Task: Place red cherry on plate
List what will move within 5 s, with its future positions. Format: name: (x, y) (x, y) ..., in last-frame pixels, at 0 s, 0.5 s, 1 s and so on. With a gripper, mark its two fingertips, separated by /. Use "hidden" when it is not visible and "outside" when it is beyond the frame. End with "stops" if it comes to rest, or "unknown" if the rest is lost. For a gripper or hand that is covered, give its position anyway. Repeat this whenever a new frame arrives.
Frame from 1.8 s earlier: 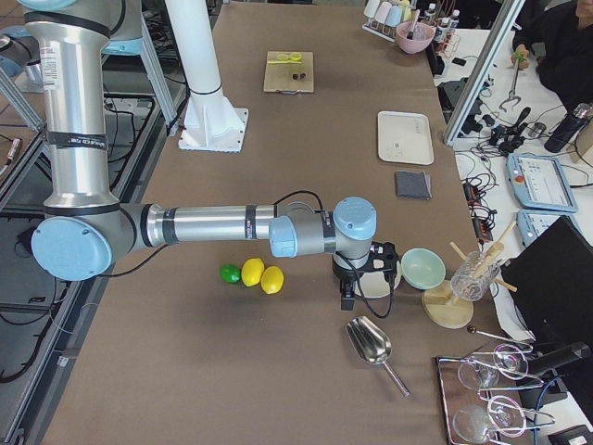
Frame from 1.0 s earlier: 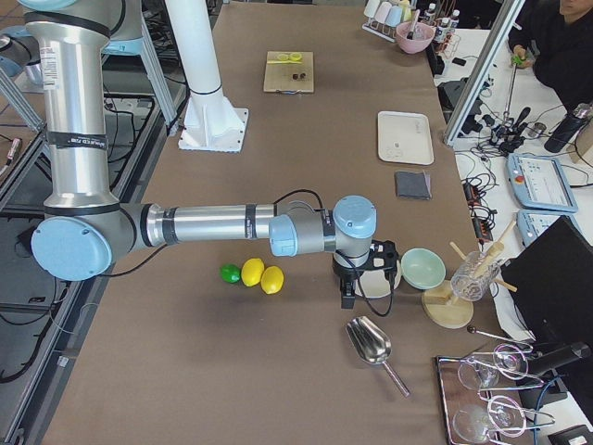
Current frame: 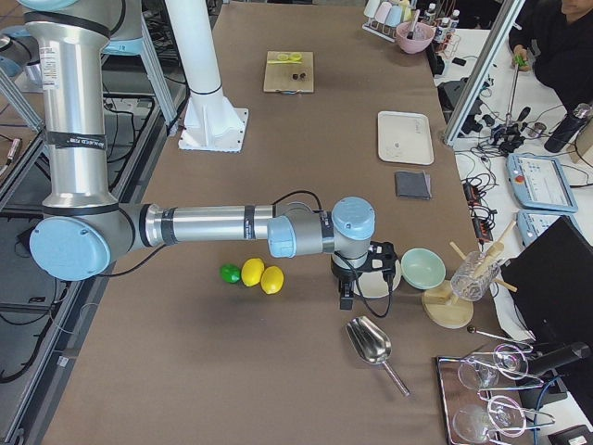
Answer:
robot's right gripper: (345, 272)/(345, 304) (346, 271)/(347, 301) (351, 268)/(352, 296) (359, 266)/(361, 292) (364, 272)/(367, 298) (357, 281)/(358, 307) (358, 284)/(356, 303) (356, 292)/(356, 296) stops

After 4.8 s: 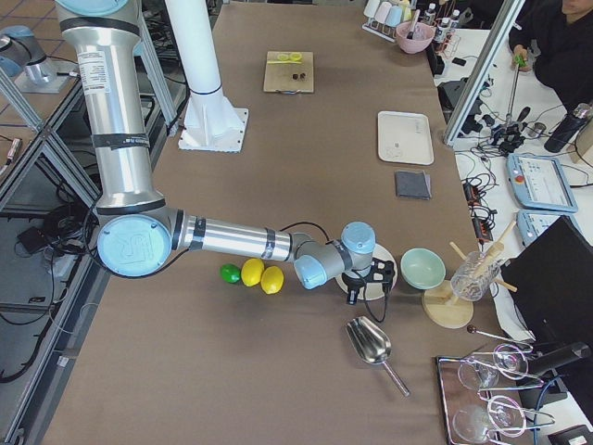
round white plate: (366, 272) (362, 265) (357, 257) (355, 236) (356, 201) (356, 167) (349, 146) (341, 128) (333, 130) (329, 131) (328, 131)
robot's left gripper: outside/(351, 1) outside/(351, 1) outside/(352, 1) outside/(352, 1) outside/(352, 1) outside/(354, 3) (357, 16)/(356, 21) (347, 42)/(346, 46) (337, 58)/(336, 60) (334, 62)/(333, 65) (329, 68)/(328, 73)
robot's right gripper: (354, 294)/(353, 299) (353, 295)/(352, 298) (351, 288)/(350, 290) (353, 263)/(353, 264) (361, 225)/(361, 226) (355, 184)/(355, 185) (347, 153)/(346, 154) (335, 145)/(335, 146) (324, 144)/(324, 145) (327, 143)/(326, 149) (339, 129)/(334, 148)

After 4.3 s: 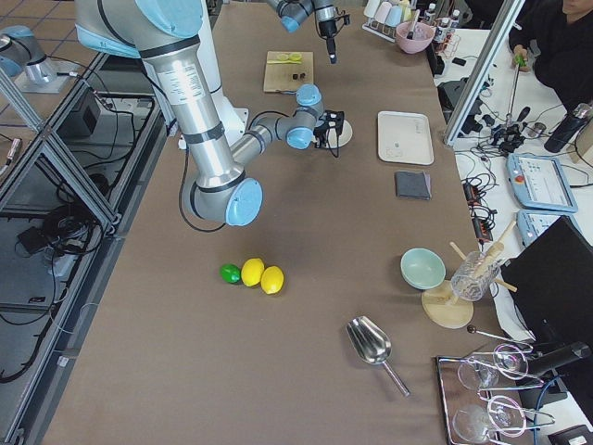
pair of dark red cherries: (299, 76) (299, 76) (299, 76) (299, 76) (299, 76) (300, 76) (301, 76) (302, 75) (312, 79) (325, 84) hidden
robot's left gripper: (334, 61)/(334, 64) (333, 64)/(332, 67) (321, 69)/(319, 76) (309, 65)/(308, 76) (299, 69)/(297, 79) (295, 73)/(293, 83) (295, 75)/(294, 81) (295, 77)/(295, 78) (308, 72)/(308, 73) (322, 88)/(322, 89) (319, 112)/(319, 113)
robot's right gripper: (324, 143)/(324, 145) (332, 136)/(329, 150) (347, 127)/(342, 147) (357, 128)/(351, 149) (359, 130)/(354, 151) (359, 131)/(354, 151) (359, 130)/(354, 151) (359, 130)/(354, 151) (364, 131)/(359, 152) (361, 145)/(358, 165) (355, 164)/(353, 185)

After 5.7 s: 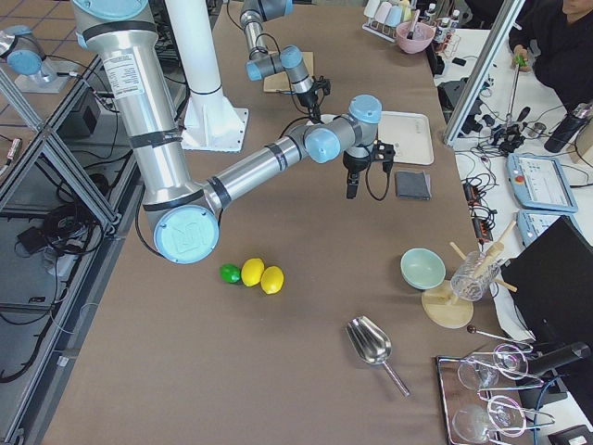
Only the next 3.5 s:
robot's left gripper: (322, 128)/(322, 129) (329, 118)/(328, 124) (356, 75)/(352, 86) (372, 32)/(368, 44) (370, 3)/(368, 15) outside outside outside
robot's right gripper: (352, 175)/(350, 197) (349, 183)/(348, 205) (337, 221)/(337, 246) (335, 253)/(334, 282) (339, 268)/(338, 299) (344, 267)/(343, 298) stops

